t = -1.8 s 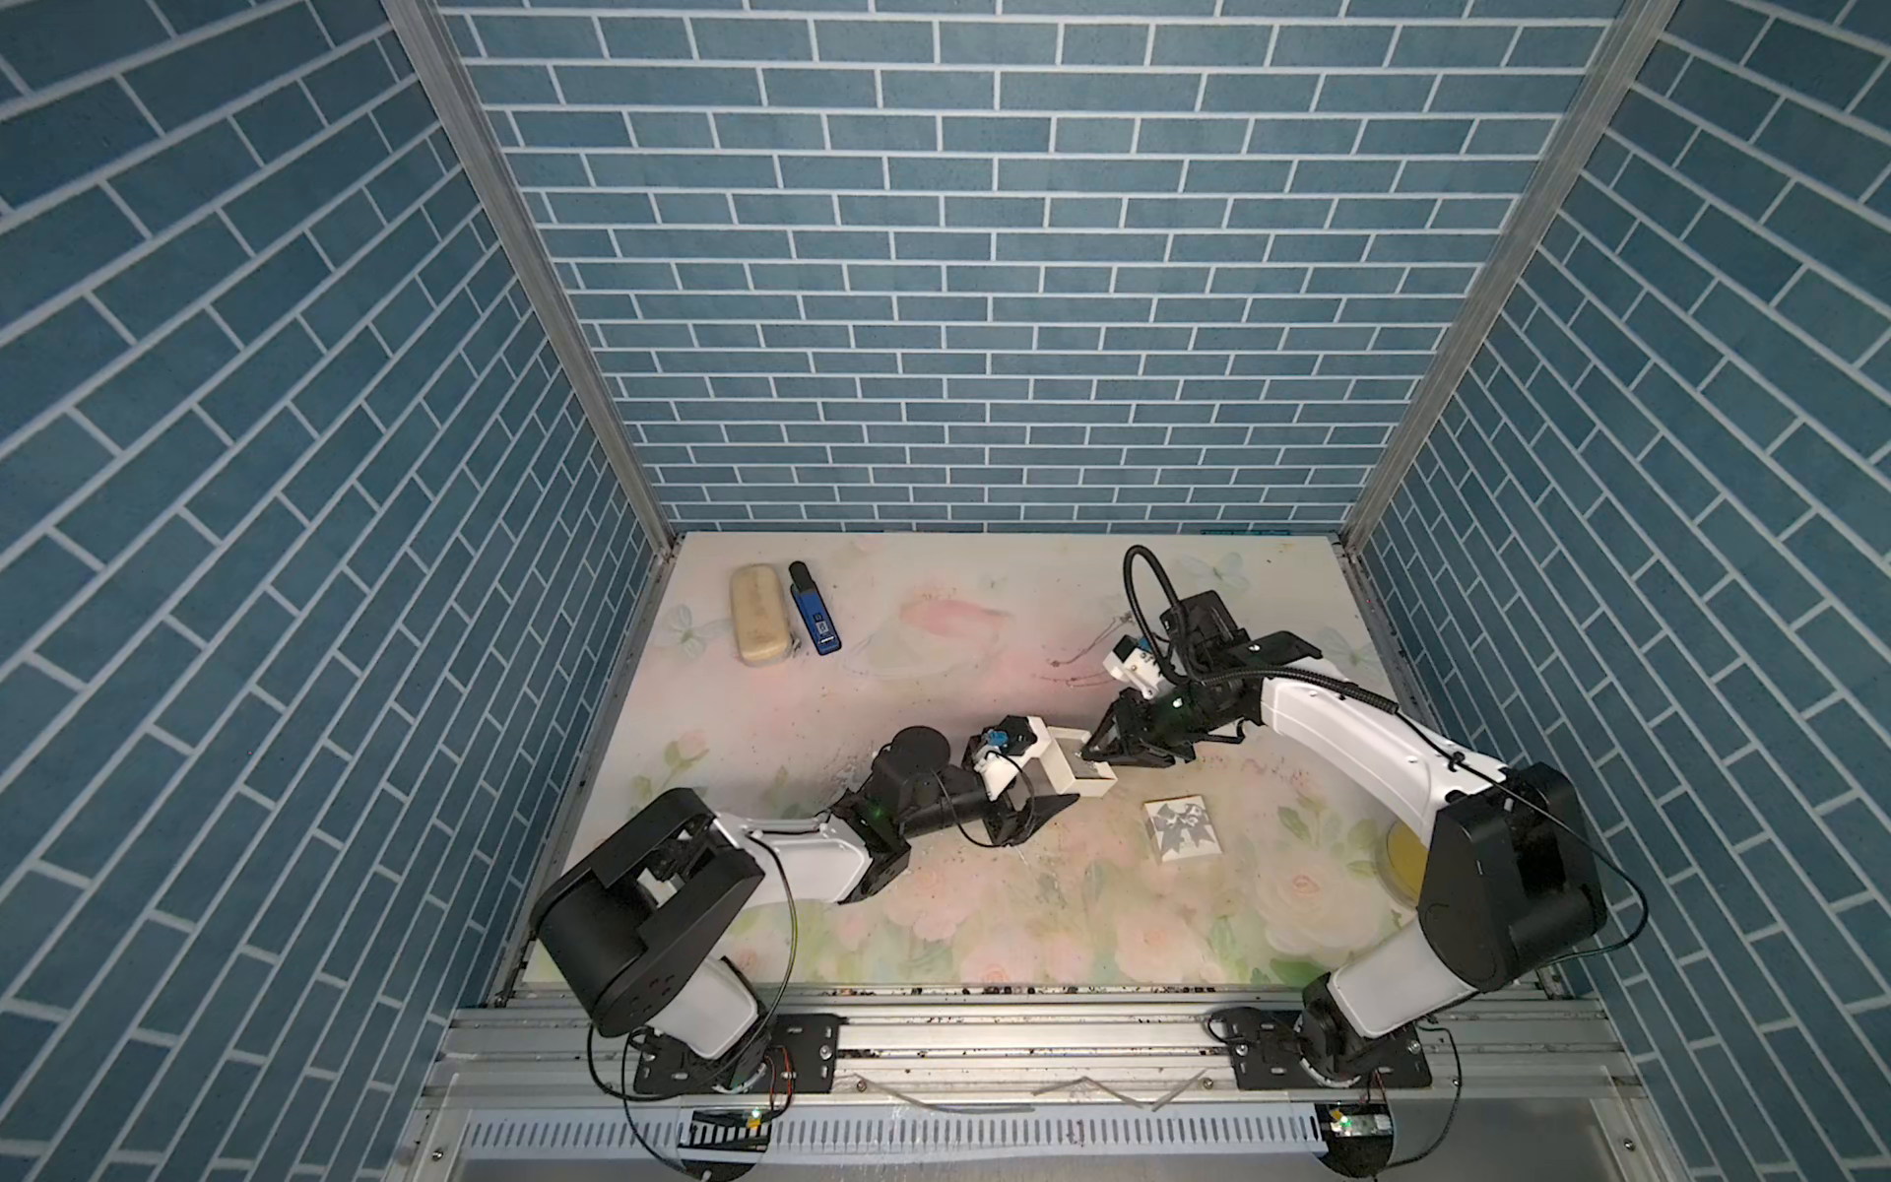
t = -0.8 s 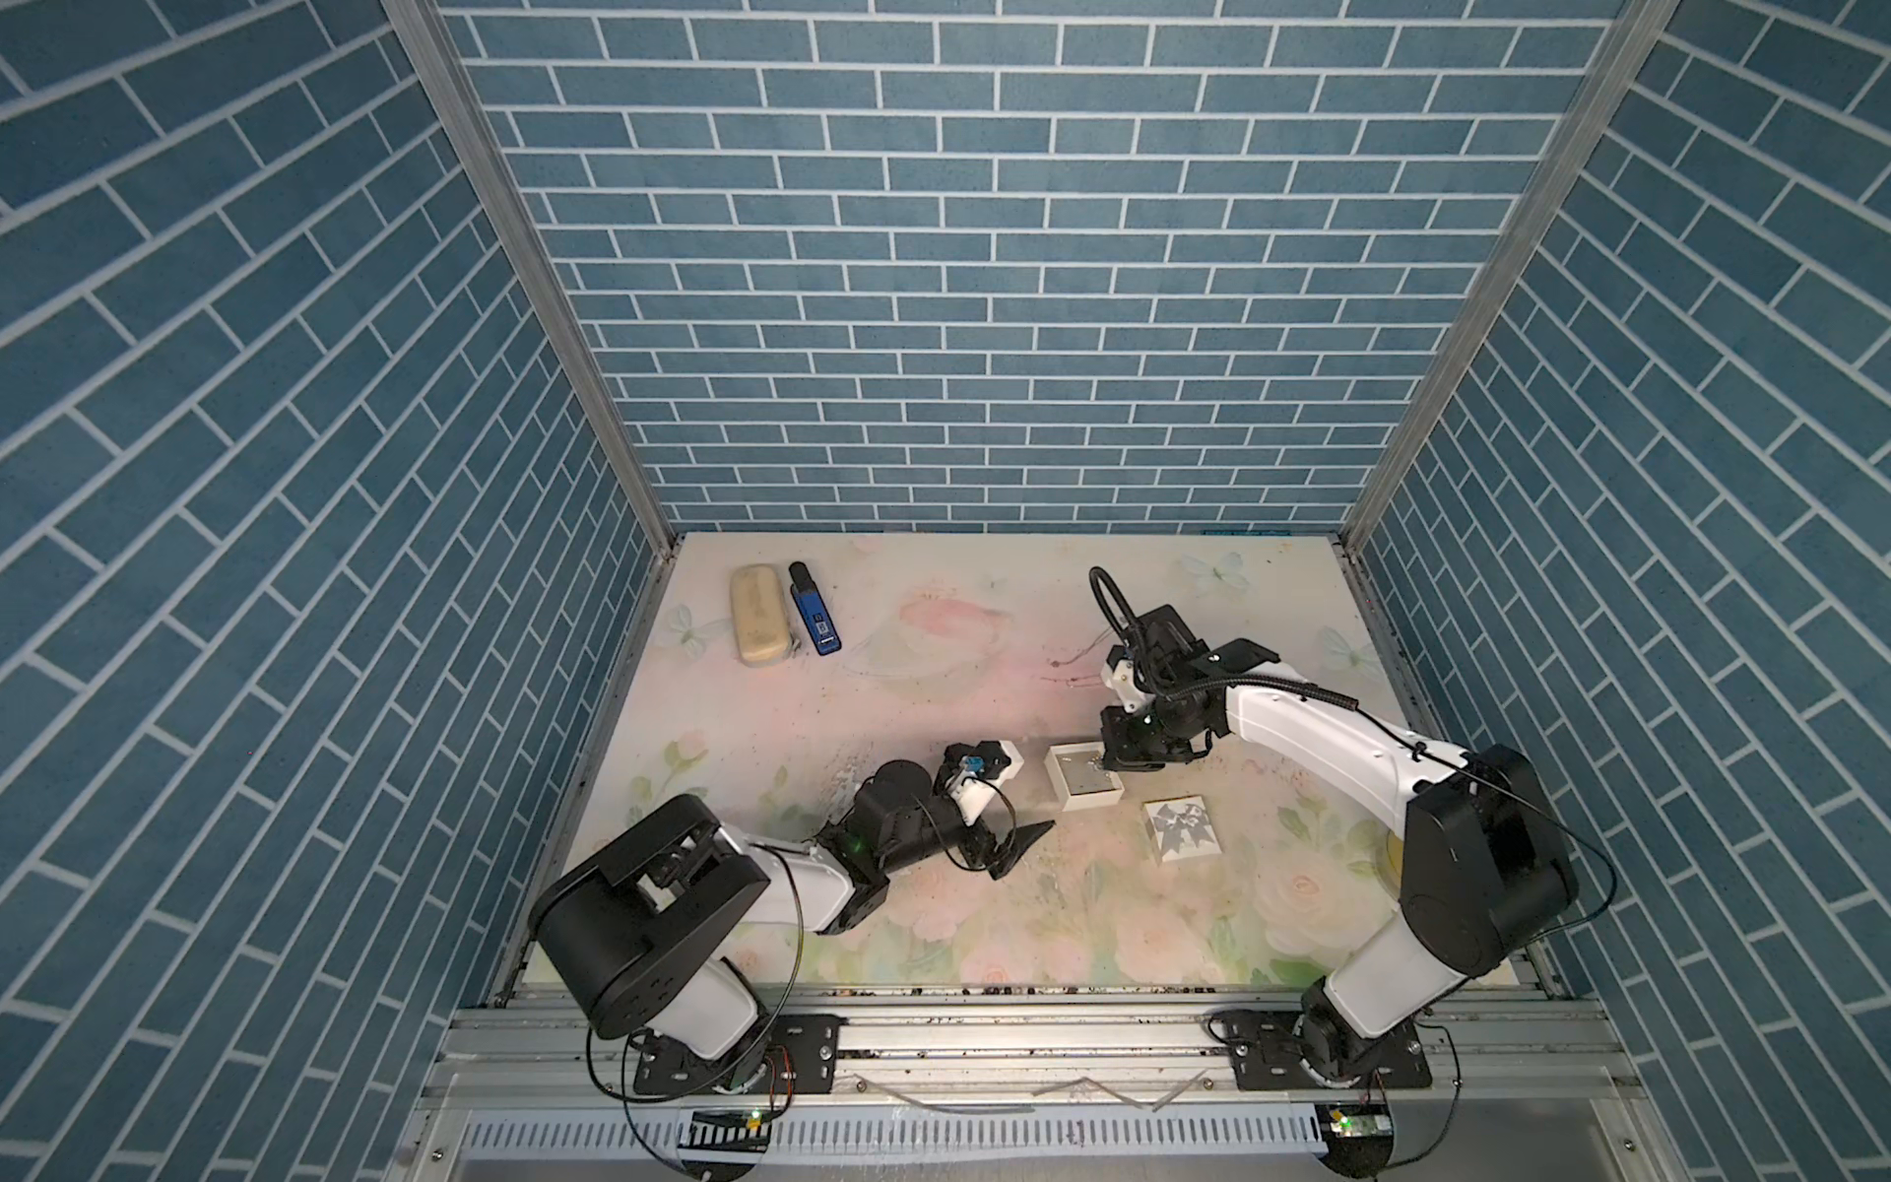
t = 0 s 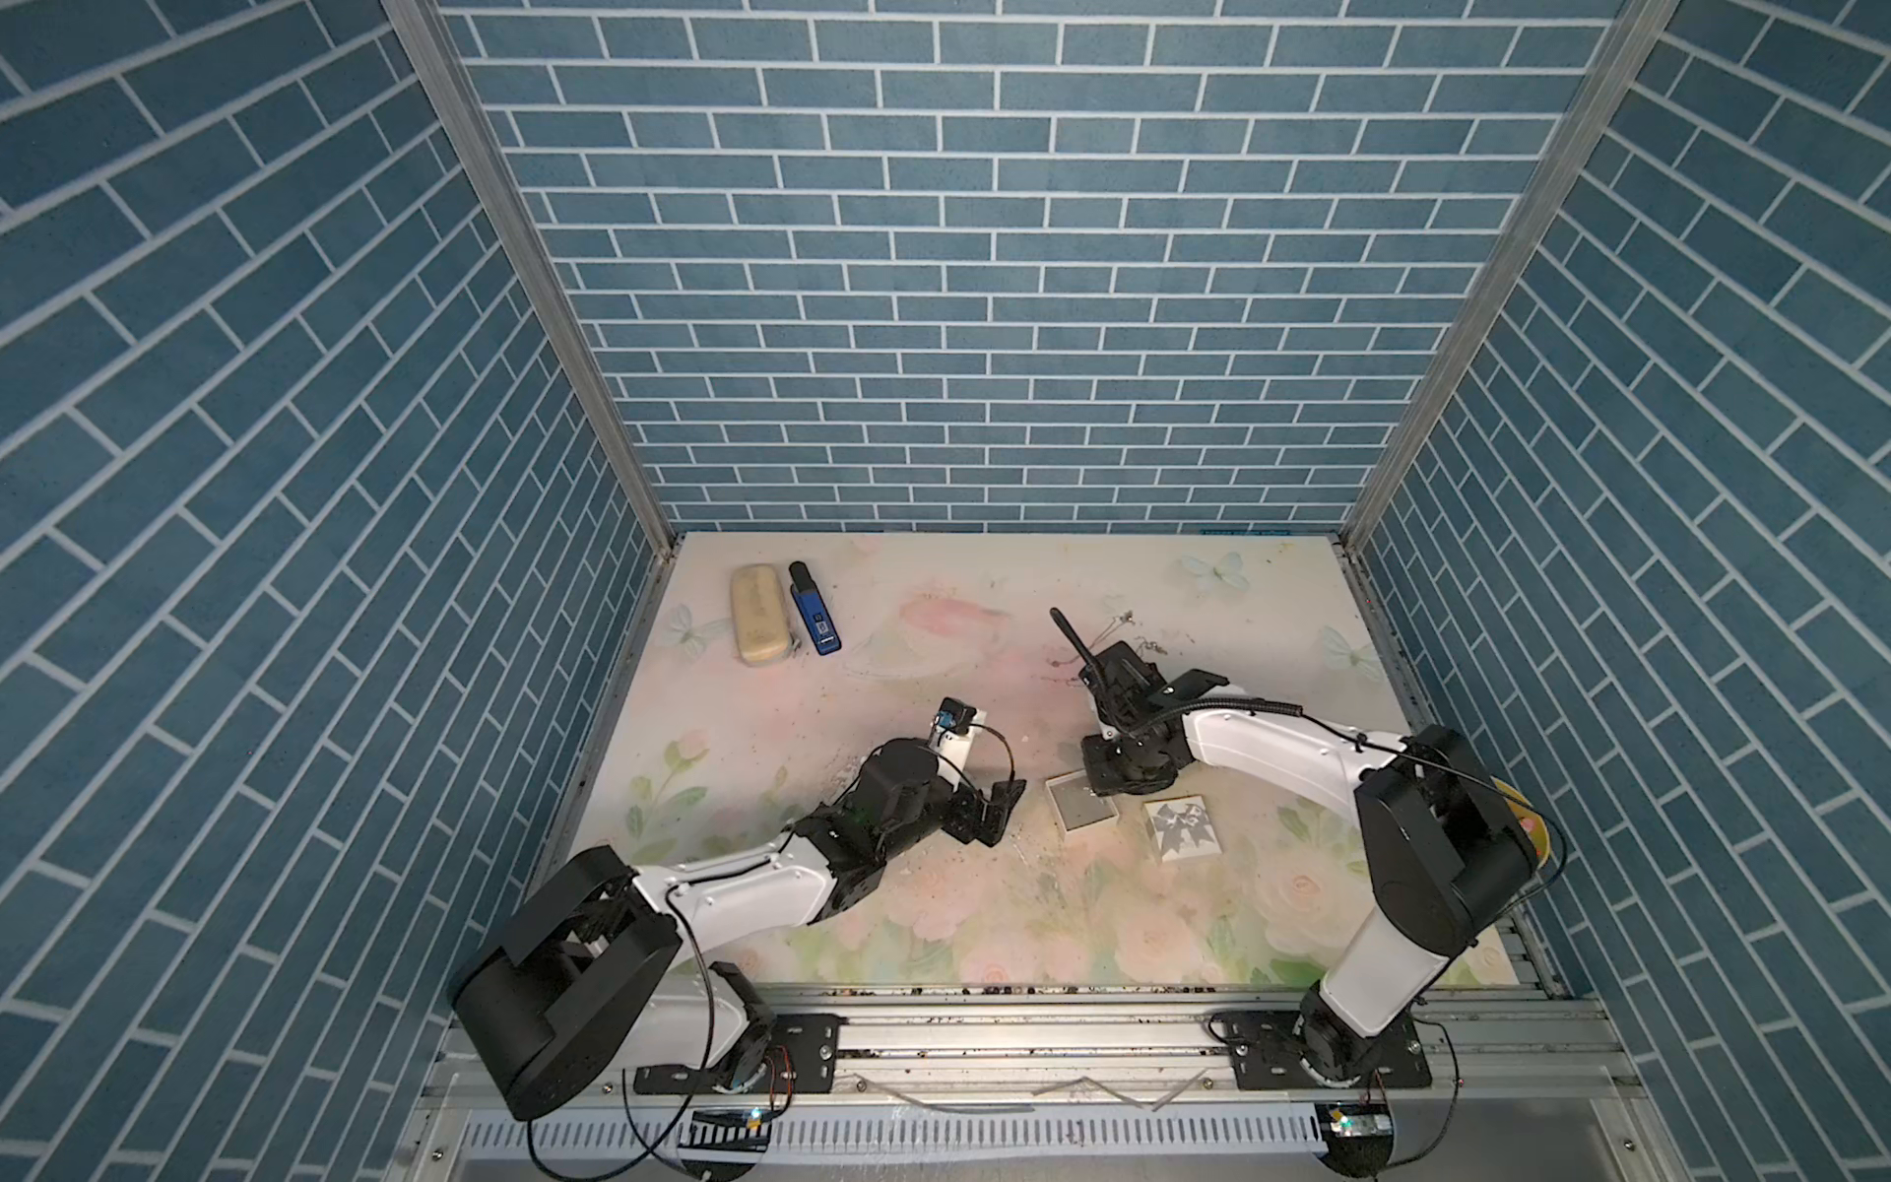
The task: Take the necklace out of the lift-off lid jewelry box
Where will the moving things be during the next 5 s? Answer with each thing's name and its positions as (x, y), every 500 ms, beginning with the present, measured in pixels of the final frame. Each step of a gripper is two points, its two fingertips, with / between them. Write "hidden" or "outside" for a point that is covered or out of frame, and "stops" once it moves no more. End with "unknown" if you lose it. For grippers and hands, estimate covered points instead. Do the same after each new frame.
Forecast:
gray foam insert: (1078, 801) (1078, 801) (1078, 801) (1077, 800) (1075, 798) (1074, 797) (1068, 786) (1058, 765) (1058, 748) (1059, 733) (1060, 715)
robot's left gripper: (963, 751)/(1022, 784) (981, 758)/(1028, 777) (994, 789)/(1032, 801) (1004, 794)/(1039, 803) (1012, 795)/(1043, 802) (1009, 795)/(1043, 802) (1012, 777)/(1049, 786) (1032, 756)/(1059, 759) (1059, 755)/(1077, 756) stops
robot's right gripper: (1093, 782)/(1118, 778) (1083, 788)/(1111, 784) (1072, 808)/(1099, 803) (1072, 809)/(1086, 807) (1068, 808)/(1071, 807) (1072, 803)/(1073, 803) (1071, 787)/(1072, 786) (1076, 757)/(1078, 756) (1078, 745)/(1079, 744) (1077, 743)/(1081, 743) (1073, 740)/(1099, 738)

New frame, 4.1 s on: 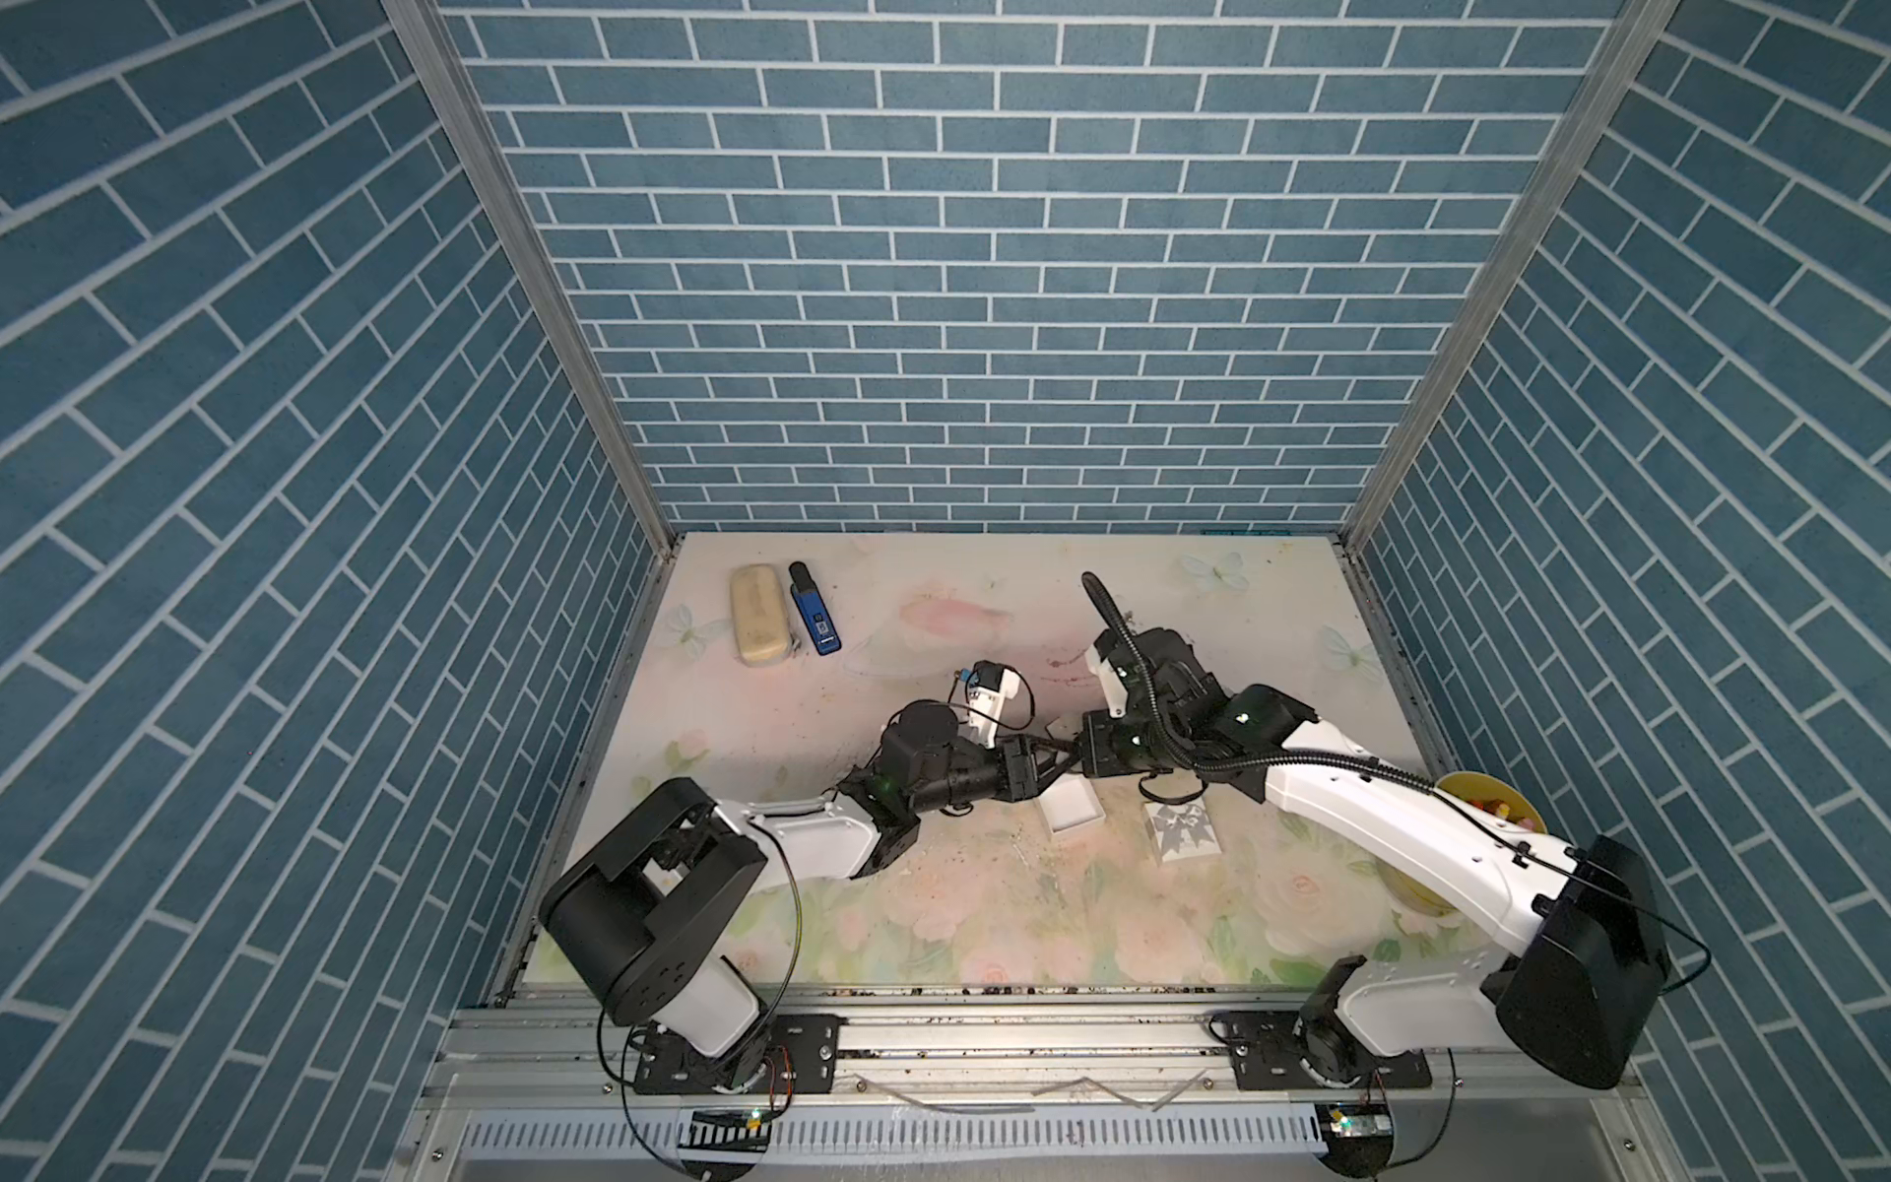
gray foam insert: (1058, 748) (1059, 729) (1060, 711) (1057, 696) (1048, 685) (1039, 674) (1033, 665) (1031, 662) (1028, 667) (1022, 674) (1017, 683)
robot's left gripper: (1063, 752)/(1079, 753) (1073, 753)/(1074, 753) (1066, 745)/(1066, 745) (1038, 720)/(1038, 721) (1018, 704)/(1018, 704) (1013, 695)/(1014, 696) (1015, 688)/(1016, 689) (1016, 689)/(1017, 690) (1010, 685)/(1011, 686) (1001, 689)/(1001, 690) (993, 697)/(993, 698)
robot's right gripper: (1078, 744)/(1079, 744) (1075, 743)/(1083, 743) (1076, 736)/(1102, 733) (1095, 723)/(1104, 720) (1073, 751)/(1102, 732) (1039, 740)/(1066, 719) (1028, 725)/(1047, 709) (1026, 706)/(1036, 697) (1034, 701)/(1035, 701) (1048, 722)/(1049, 721) (1052, 711)/(1052, 711)

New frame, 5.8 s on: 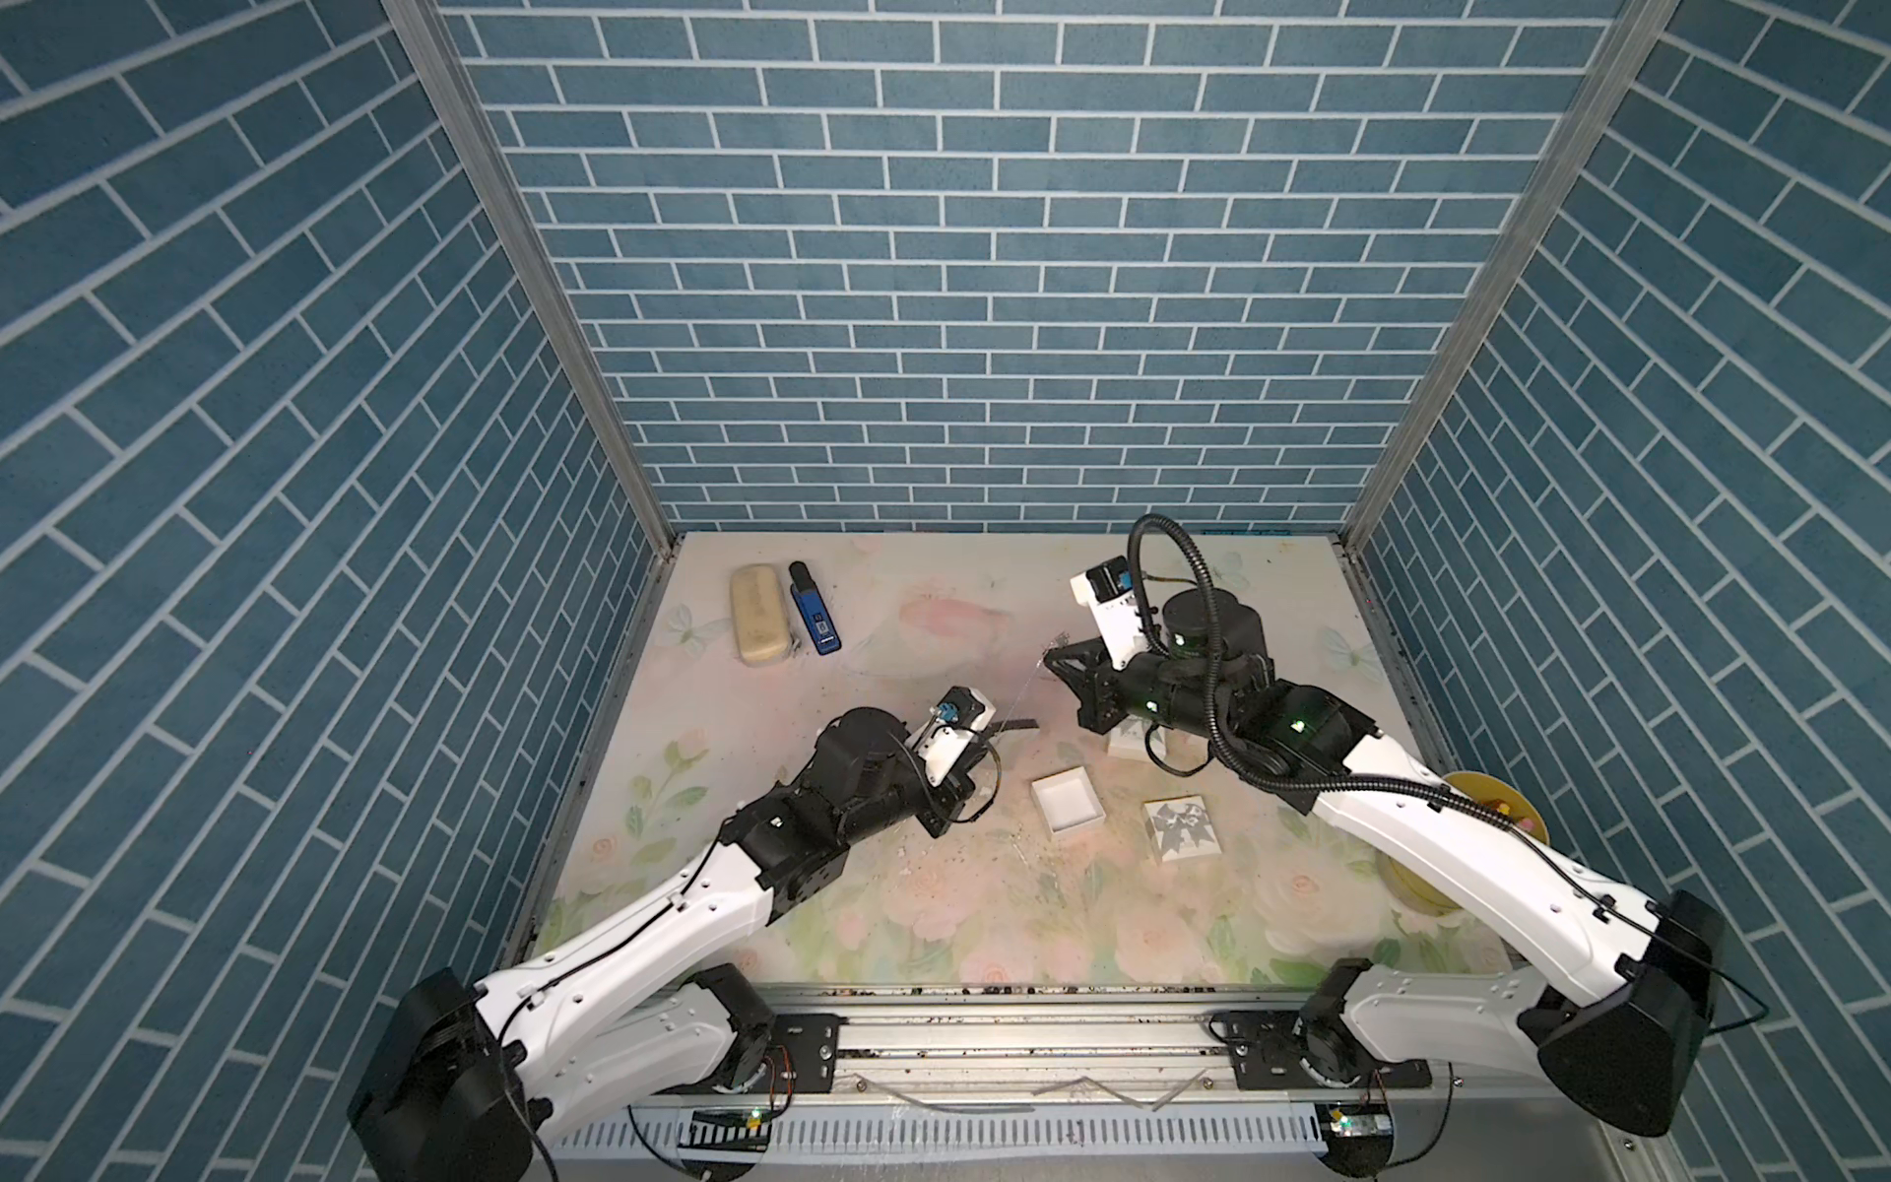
gray foam insert: (1008, 727) (1019, 754) (987, 749) (922, 738) (909, 742) (922, 743) (941, 740) (959, 736) (1001, 692) (1035, 658) (1037, 648)
thin pendant necklace: (1037, 694) (1037, 683) (1022, 690) (958, 701) (939, 707) (956, 695) (987, 672) (1019, 649) stops
robot's left gripper: (985, 751)/(986, 752) (996, 775)/(997, 776) (970, 776)/(971, 777) (897, 765)/(898, 765) (882, 773)/(883, 773) (896, 782)/(897, 783) (916, 778)/(917, 779) (939, 763)/(939, 764) (987, 713)/(988, 713) (1022, 680)/(1023, 680) (1036, 672)/(1037, 672)
robot's right gripper: (1048, 656)/(1048, 655) (1045, 636)/(1045, 636) (1035, 638)/(1036, 638) (972, 672)/(973, 671) (930, 674)/(931, 674) (992, 666)/(992, 666) (1041, 625)/(1041, 625) (1071, 617)/(1093, 617) (1094, 614)/(1119, 614) (1087, 656)/(1105, 646) (1049, 666)/(1058, 661)

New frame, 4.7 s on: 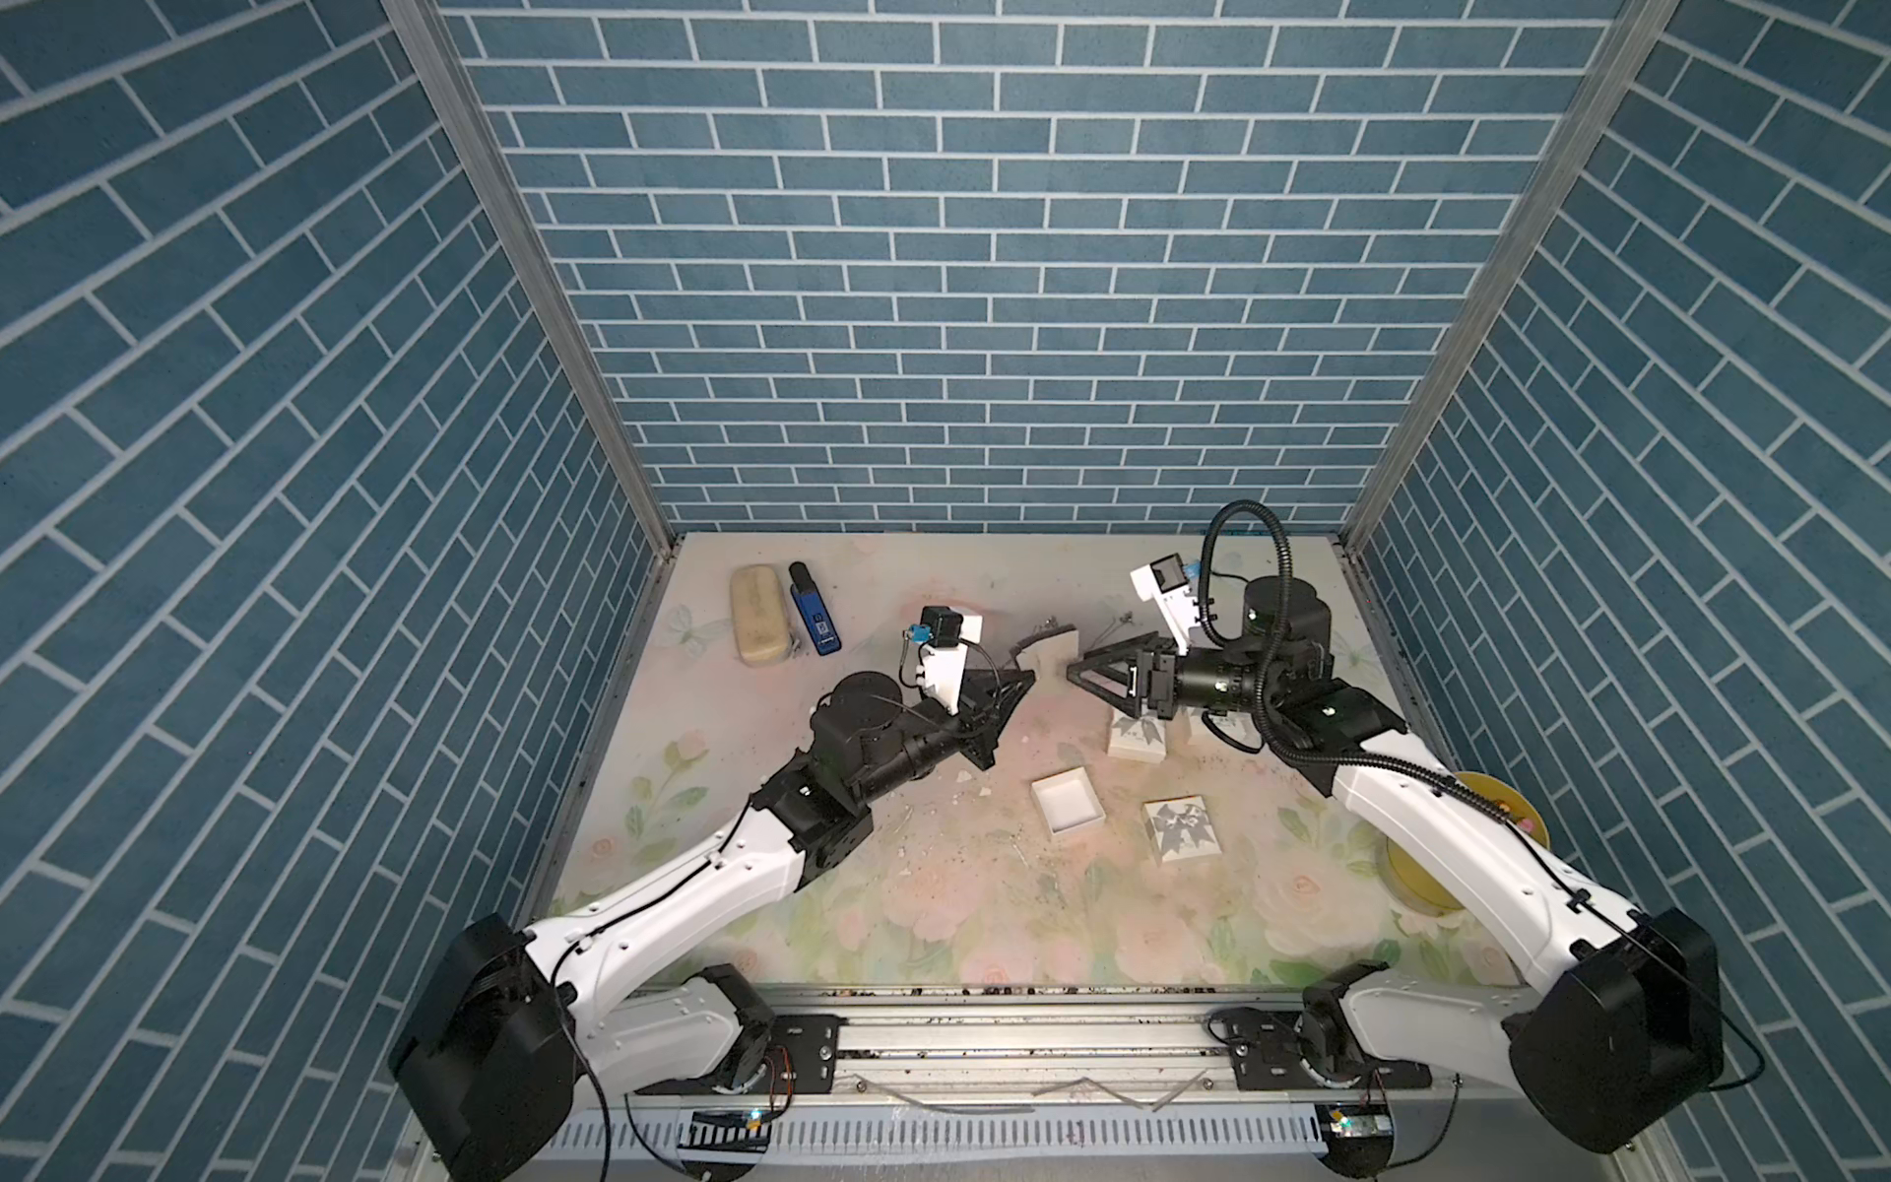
gray foam insert: (1046, 650) (1031, 647) (1057, 703) (1077, 765) (1077, 793) stops
robot's left gripper: (1032, 675)/(1032, 675) (1027, 678)/(1027, 678) (1012, 691)/(1037, 704) (981, 740)/(1018, 751) (989, 798)/(1013, 799) (992, 803)/(1011, 802) (1001, 806)/(1016, 804) (1014, 815)/(1028, 814) stops
robot's right gripper: (1070, 670)/(1085, 658) (1049, 659)/(1051, 658) (1058, 684)/(1058, 684) (1094, 772)/(1094, 772) (1093, 797)/(1093, 797) (1087, 787)/(1087, 787) (1080, 791)/(1080, 791) (1079, 786)/(1080, 786) (1075, 784)/(1075, 784) (1062, 793)/(1083, 800) (1075, 785)/(1109, 793)

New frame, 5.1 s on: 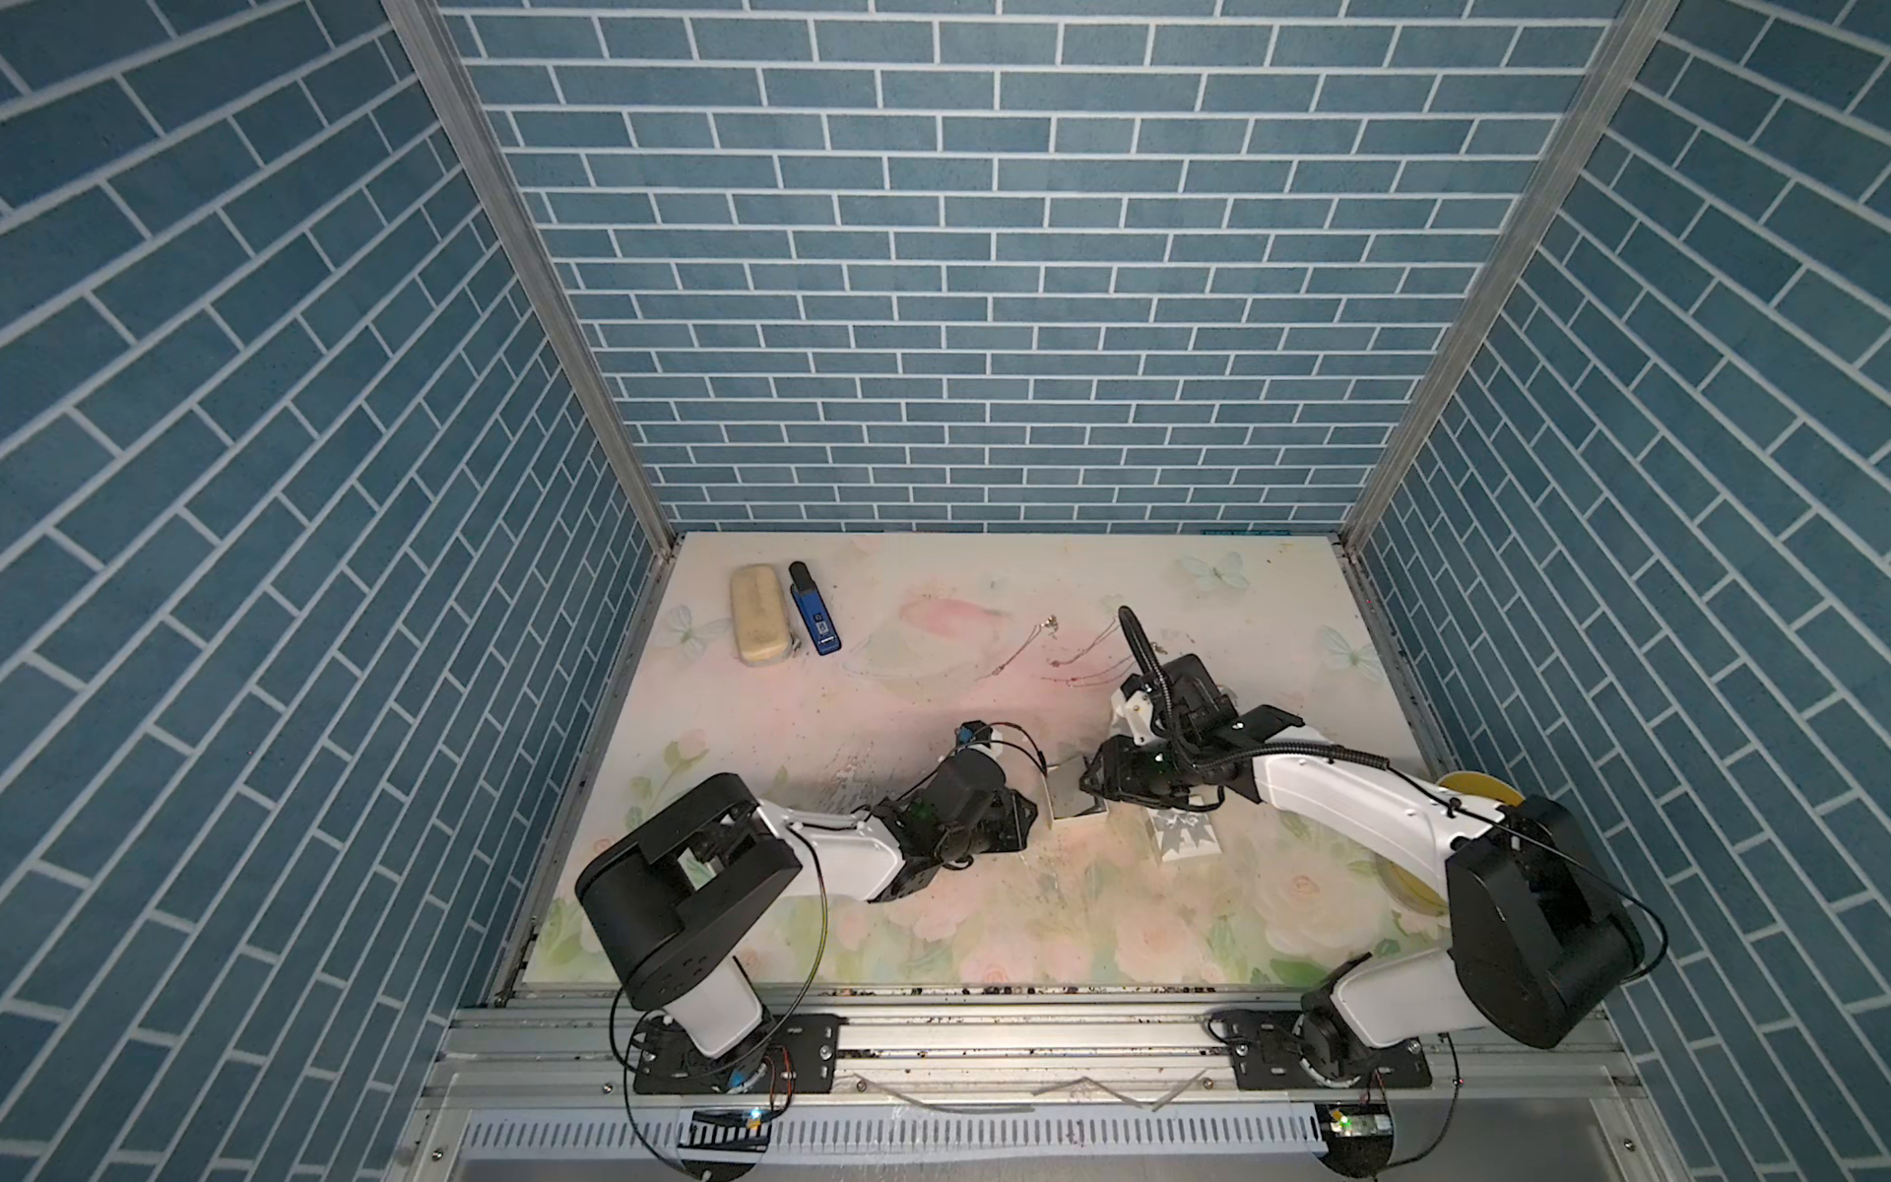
box lid with silver bow: (1182, 827) (1182, 827) (1182, 827) (1182, 827) (1182, 827) (1182, 827) (1182, 827) (1184, 829) (1185, 830) (1183, 829) (1154, 801)
robot's left gripper: (1021, 812)/(1036, 811) (1030, 805)/(1044, 804) (1027, 807)/(1042, 806) (1025, 807)/(1040, 806) (1027, 803)/(1041, 803) (1020, 805)/(1039, 805) (1024, 770)/(1058, 777) (1084, 778)/(1120, 793) (1090, 783)/(1125, 799) (1085, 783)/(1119, 799) (1042, 778)/(1076, 790)
robot's right gripper: (1081, 785)/(1108, 790) (1082, 786)/(1087, 787) (1084, 799)/(1090, 799) (1081, 784)/(1098, 783) (1072, 788)/(1089, 787) (1067, 779)/(1085, 777) (1126, 768)/(1174, 765) (1156, 816)/(1221, 816) (1150, 832)/(1217, 831) (1154, 831)/(1206, 830) (1148, 813)/(1198, 813)

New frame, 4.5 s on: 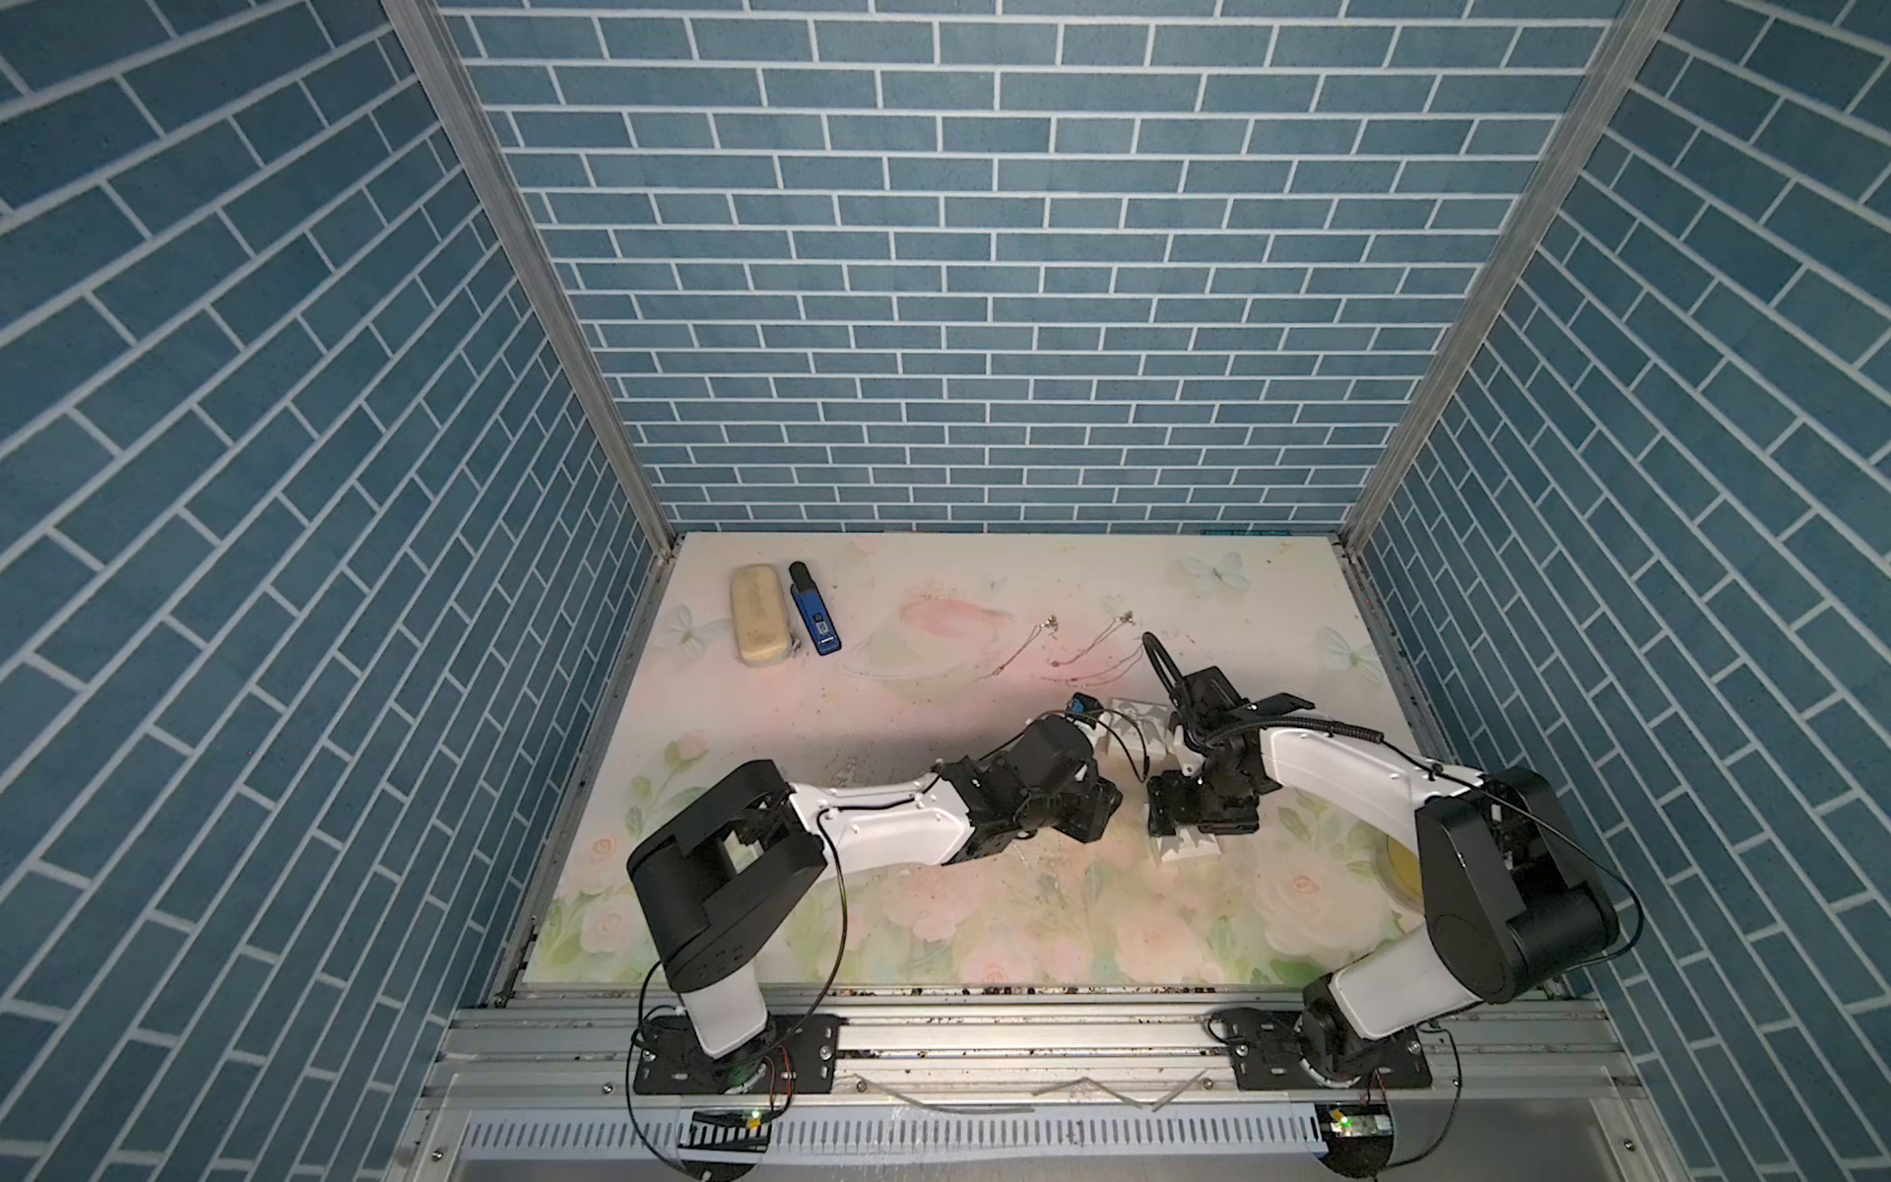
box lid with silver bow: (1185, 830) (1156, 803) (1128, 776) (1108, 774) (1101, 780) stops
robot's left gripper: (1086, 784)/(1120, 799) (1047, 778)/(1081, 790) (1010, 790)/(1037, 793) stops
robot's right gripper: (1154, 831)/(1206, 830) (1150, 816)/(1199, 816) (1103, 771)/(1150, 767) (1080, 772)/(1124, 767) (1074, 780)/(1116, 776) (1069, 785)/(1111, 781) (1062, 786)/(1103, 779) (1063, 788)/(1104, 780) (1077, 769)/(1120, 763) (1072, 770)/(1116, 767) (1072, 782)/(1116, 779)

